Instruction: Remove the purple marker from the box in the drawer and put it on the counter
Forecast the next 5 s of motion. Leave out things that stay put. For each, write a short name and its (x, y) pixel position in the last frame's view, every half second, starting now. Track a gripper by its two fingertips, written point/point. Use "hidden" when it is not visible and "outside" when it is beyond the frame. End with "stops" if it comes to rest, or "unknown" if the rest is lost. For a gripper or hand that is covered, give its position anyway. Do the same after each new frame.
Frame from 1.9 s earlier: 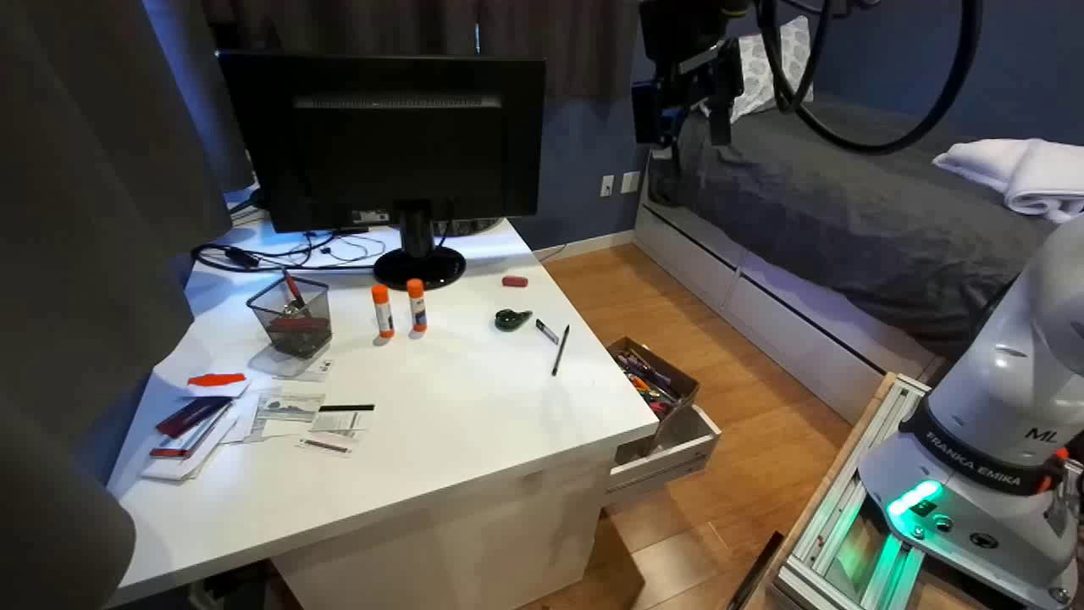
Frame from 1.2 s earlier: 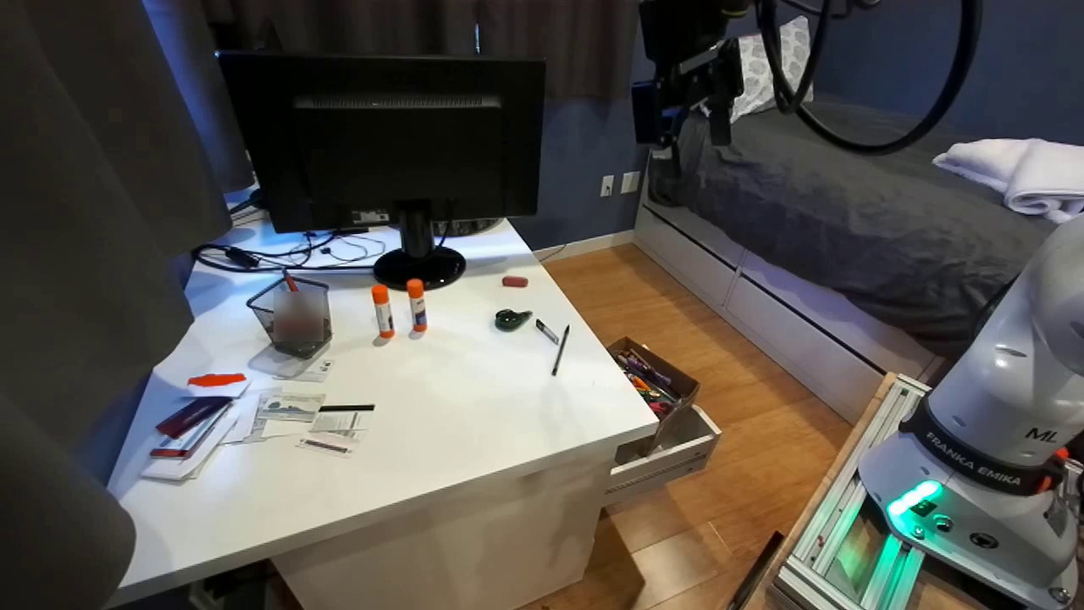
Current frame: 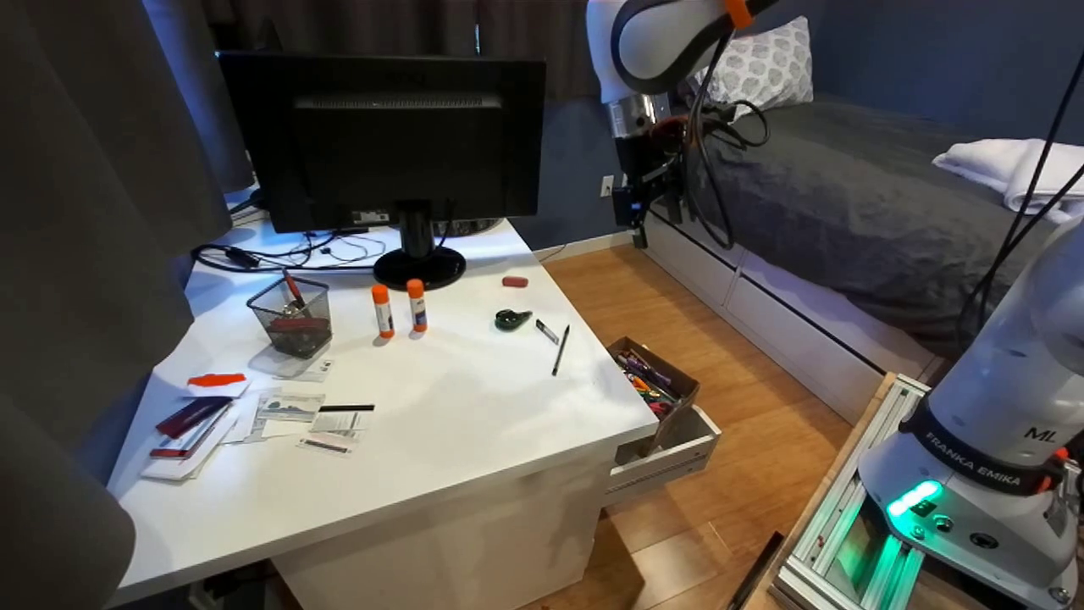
gripper: (676, 222)/(643, 245) (706, 243)/(677, 262) (712, 248)/(684, 265) (695, 263)/(669, 281) (682, 296)/(659, 313) (673, 315)/(653, 332) (671, 316)/(651, 333) (661, 334)/(641, 350) (651, 346)/(634, 361) (645, 355)/(630, 368) (643, 358)/(631, 370)

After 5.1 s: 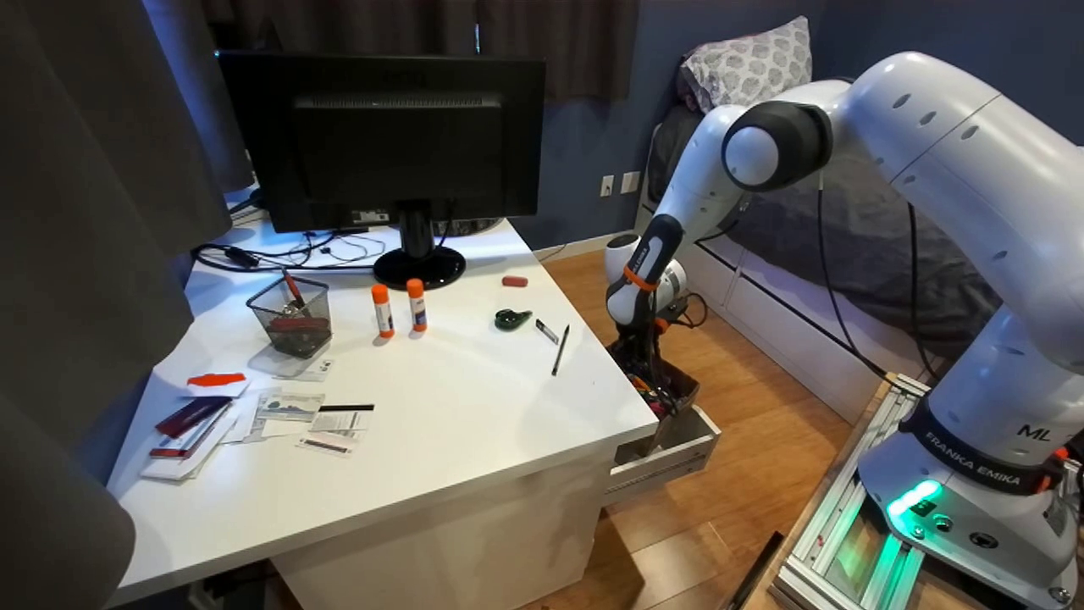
purple marker: hidden hidden (642, 368) (642, 358) (644, 352) (640, 344) (633, 335) (626, 326) (598, 328) (569, 331) (553, 338)
gripper: (642, 359)/(631, 370) (637, 363)/(632, 368) (632, 357)/(628, 361) (627, 341)/(622, 345) (631, 337)/(627, 340) (626, 326)/(621, 326) (630, 318)/(626, 317) (616, 315)/(611, 314) (569, 309)/(563, 308) (551, 315)/(543, 313) (552, 324)/(544, 323)

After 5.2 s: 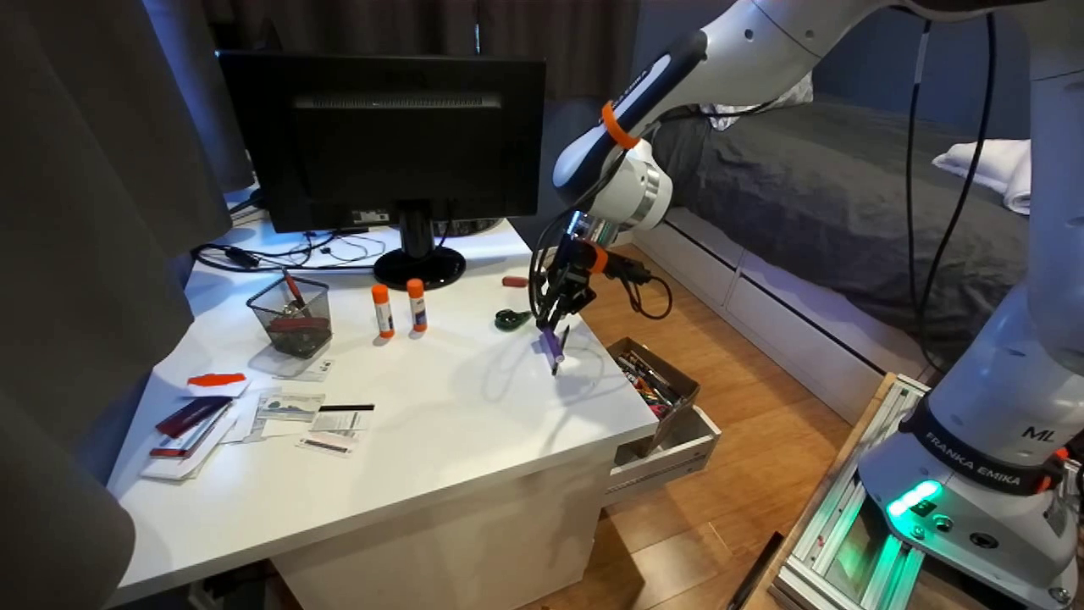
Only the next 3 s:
purple marker: (550, 342) (541, 345) (528, 347) stops
gripper: (551, 329)/(542, 327) (543, 331)/(534, 329) (544, 327)/(524, 322) (548, 303)/(509, 293) (561, 273)/(525, 267) (614, 265)/(589, 267) (673, 273)/(655, 279)

